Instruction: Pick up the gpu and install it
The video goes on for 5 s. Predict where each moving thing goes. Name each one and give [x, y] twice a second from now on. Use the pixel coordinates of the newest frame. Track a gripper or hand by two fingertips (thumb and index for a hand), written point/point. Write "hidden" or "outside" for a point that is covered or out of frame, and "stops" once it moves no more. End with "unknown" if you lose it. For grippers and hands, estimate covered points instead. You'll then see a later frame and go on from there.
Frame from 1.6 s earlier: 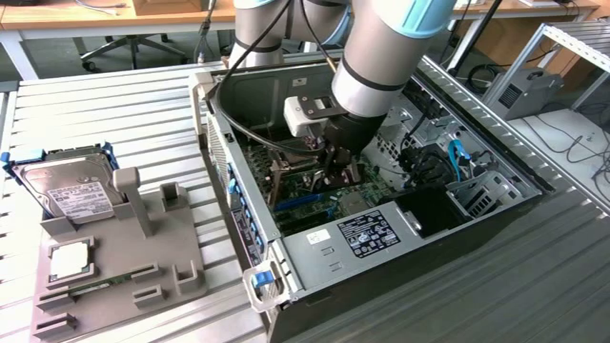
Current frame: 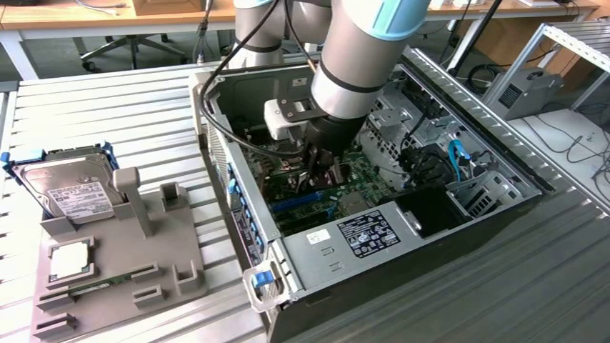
human hand: outside outside outside [593, 283]/[608, 269] [595, 269]/[607, 256] [601, 259]/[609, 250] outside outside outside outside [601, 240]/[609, 226]
gripper: [305, 176]/[309, 185] [302, 177]/[306, 186] [300, 178]/[305, 188] [298, 180]/[302, 190] stops

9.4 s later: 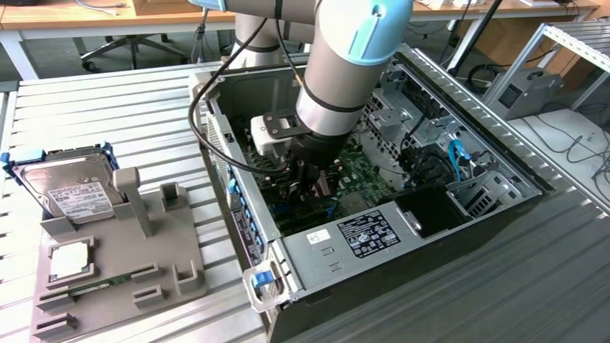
gripper: [294, 182]/[301, 199] [294, 178]/[302, 198] [295, 170]/[304, 190] [296, 164]/[305, 185] [299, 164]/[307, 182] [307, 169]/[309, 175] [314, 170]/[314, 170] [318, 169]/[318, 169] [318, 169]/[318, 169] [318, 169]/[318, 169] [311, 171]/[311, 171]

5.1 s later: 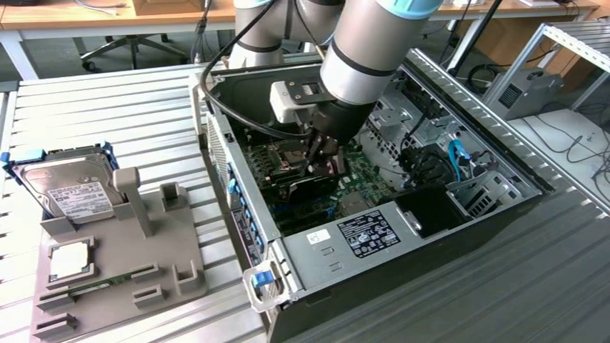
gripper: [307, 172]/[307, 172] [292, 177]/[292, 177] [288, 178]/[288, 178] [285, 180]/[286, 180] [285, 181]/[285, 182] [285, 181]/[285, 182] [286, 177]/[286, 177] [291, 175]/[291, 175] [303, 172]/[303, 172] [317, 168]/[317, 168] [317, 168]/[317, 168]

